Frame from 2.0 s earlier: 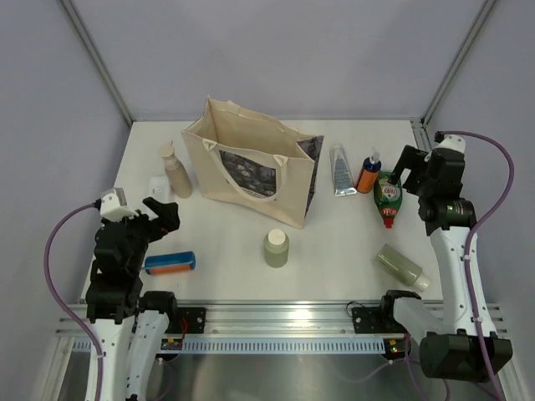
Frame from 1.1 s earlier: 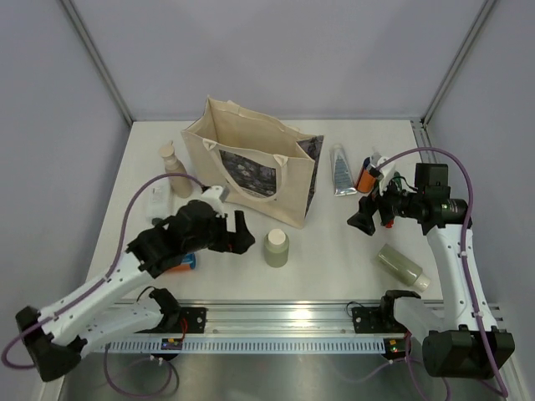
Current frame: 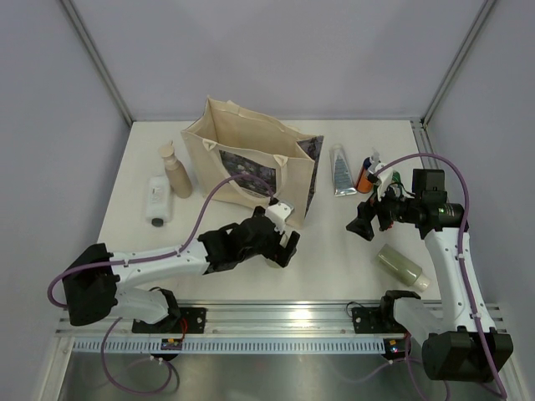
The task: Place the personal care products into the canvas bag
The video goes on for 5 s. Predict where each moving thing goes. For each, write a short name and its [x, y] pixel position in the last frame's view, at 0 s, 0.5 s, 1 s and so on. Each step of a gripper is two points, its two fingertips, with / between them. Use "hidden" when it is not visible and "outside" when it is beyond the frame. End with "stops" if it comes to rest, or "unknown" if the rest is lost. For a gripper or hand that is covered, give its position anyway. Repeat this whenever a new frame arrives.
pale green bottle with white cap: [276, 249] hidden hidden [264, 171] [262, 136] [271, 135] [278, 148] hidden hidden hidden hidden
canvas bag: [253, 163] [253, 163] [253, 163] [253, 163] [253, 163] [253, 163] [255, 163] [262, 166] [266, 172] stops
robot's left gripper: [272, 232]/[295, 250] [263, 234]/[288, 249] [268, 235]/[286, 246] [257, 197]/[278, 206] [227, 95]/[251, 95] [249, 125]/[271, 127] [274, 143]/[292, 146] [288, 156]/[304, 159] [284, 155]/[305, 160] [250, 128]/[276, 139] [196, 173]/[226, 181]
robot's right gripper: [347, 227]/[363, 207] [347, 227]/[362, 207] [346, 226]/[362, 207] [346, 226]/[362, 207] [345, 226]/[362, 207] [345, 226]/[361, 206] [345, 225]/[361, 207] [344, 225]/[360, 207] [343, 224]/[359, 208] [356, 184]/[382, 181] [363, 175]/[389, 173]

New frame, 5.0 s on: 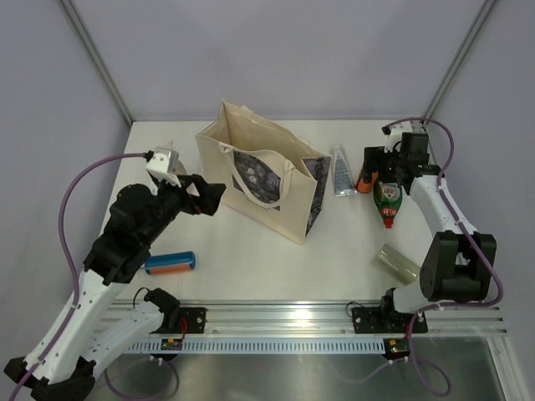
orange and navy pump bottle: [369, 173] [369, 173] [367, 173] [362, 131] [280, 97] [250, 131] hidden hidden hidden hidden hidden
robot's left gripper: [194, 177]/[224, 184] [190, 200]/[218, 202] [193, 200]/[221, 202] [195, 205]/[222, 207] [194, 207]/[221, 208] [191, 217]/[217, 216] [189, 226]/[215, 218] [177, 221]/[206, 214] [160, 186]/[187, 176] [163, 179]/[190, 172] [162, 179]/[187, 173]
robot's right gripper: [362, 175]/[389, 172] [356, 170]/[377, 167] [360, 168]/[376, 165] [356, 122]/[372, 115] [274, 92]/[287, 76] [239, 129]/[250, 116] [237, 149]/[250, 138] [236, 157]/[253, 140] [279, 126]/[291, 96] [313, 178]/[322, 156] [320, 182]/[329, 158]

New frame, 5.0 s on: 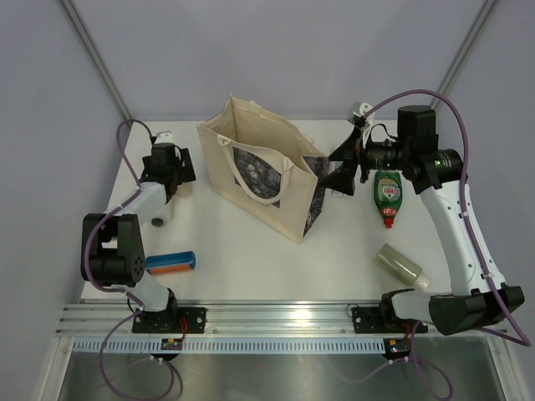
beige pump bottle: [176, 171] [176, 168] [184, 166] [204, 141] [228, 115] [250, 114] [265, 136] [264, 155] [264, 168] [265, 174] [265, 175]
robot's left gripper: [162, 178]/[187, 172] [168, 170]/[184, 166] [175, 168]/[191, 164] [163, 176]/[180, 171] [189, 119]/[204, 114] [240, 115]/[257, 113] [258, 139]/[273, 140] [260, 159]/[275, 162] [256, 173]/[276, 178] [242, 152]/[267, 162] [177, 178]/[208, 183]
robot's right gripper: [320, 182]/[329, 158] [320, 185]/[329, 162] [321, 186]/[331, 163] [322, 185]/[332, 162] [321, 187]/[331, 165] [326, 193]/[335, 171] [326, 191]/[337, 171] [328, 191]/[341, 174] [333, 175]/[353, 167] [338, 165]/[362, 168] [331, 154]/[353, 156]

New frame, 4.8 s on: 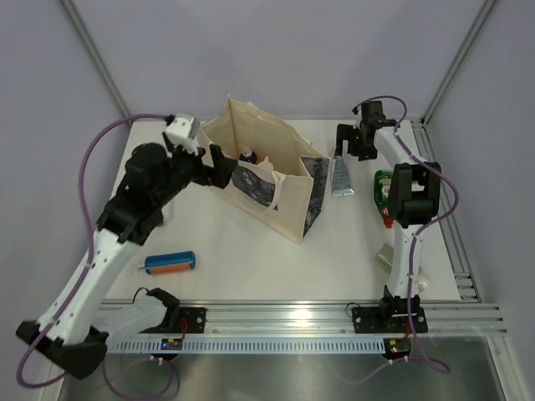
silver tube: [340, 171] [340, 171] [337, 175] [340, 174] [307, 142] [272, 114] [266, 154] [274, 168] hidden hidden hidden
robot's left gripper: [205, 151]/[236, 160] [160, 217]/[188, 212] [164, 229]/[189, 220] [168, 233]/[192, 222] [174, 240]/[197, 226] [179, 244]/[199, 225] [179, 257]/[193, 232] [179, 265]/[195, 239] [172, 264]/[183, 237] [172, 266]/[179, 238] [171, 266]/[174, 247]
robot's right gripper: [335, 158]/[358, 160] [327, 162]/[349, 162] [323, 168]/[339, 164] [331, 166]/[335, 165] [342, 118]/[346, 117] [259, 105]/[262, 100] [257, 154]/[259, 150] [254, 162]/[269, 141] [285, 132]/[299, 108] [299, 156]/[311, 136] [302, 157]/[313, 136]

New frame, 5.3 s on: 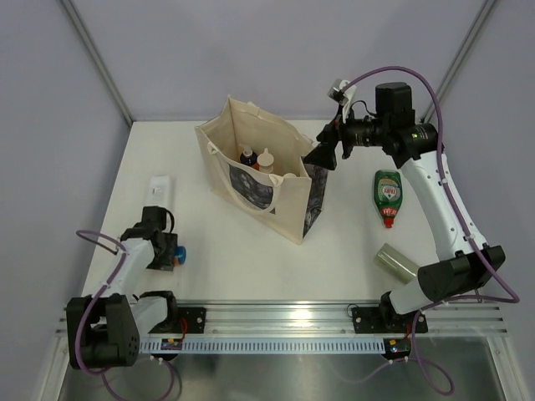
light blue and orange bottle: [162, 256] [159, 246] [156, 223] [181, 194] [205, 166] [230, 139] [240, 152] [249, 164] [253, 180] stops
robot's left gripper: [171, 264]/[173, 247] [165, 256]/[169, 238] [157, 237]/[163, 221] [172, 181]/[180, 170] [221, 156]/[233, 150] [222, 145]/[233, 131] [232, 149]/[244, 134] [242, 161]/[257, 148] [243, 164]/[266, 147] [227, 154]/[253, 154] [182, 196]/[208, 199]
robot's right gripper: [305, 159]/[316, 138] [308, 158]/[320, 138] [309, 157]/[321, 138] [311, 160]/[323, 142] [318, 159]/[331, 141] [321, 160]/[335, 143] [321, 165]/[334, 149] [333, 161]/[347, 147] [351, 156]/[370, 149] [368, 181]/[393, 181] [380, 189]/[406, 188]

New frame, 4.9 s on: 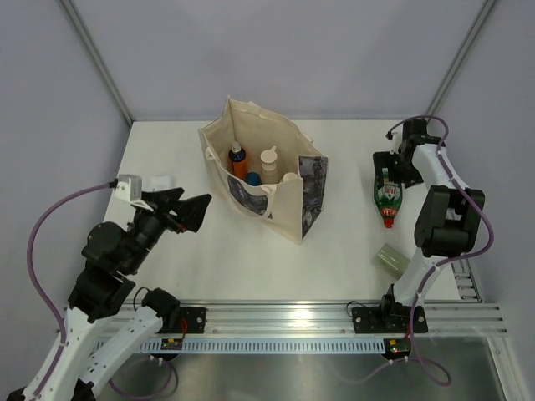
green dish soap bottle with red cap: [388, 196] [387, 195] [385, 191] [384, 193] [382, 197] [386, 198] [389, 199] [391, 197] [391, 195] [383, 188] [379, 168]
robot's left gripper: [184, 188]/[210, 193] [184, 212]/[207, 212] [190, 212]/[212, 210] [191, 211]/[213, 210] [192, 214]/[214, 212] [192, 214]/[214, 212] [191, 215]/[212, 213] [192, 216]/[213, 213] [192, 216]/[213, 213] [190, 217]/[210, 214] [185, 222]/[206, 217]
robot's right gripper: [378, 189]/[405, 187] [376, 190]/[403, 190] [375, 187]/[399, 186] [373, 191]/[398, 187] [372, 197]/[397, 192] [371, 190]/[397, 187] [373, 198]/[399, 194] [379, 201]/[398, 196] [384, 196]/[395, 197] [373, 195]/[381, 198] [369, 147]/[375, 148]

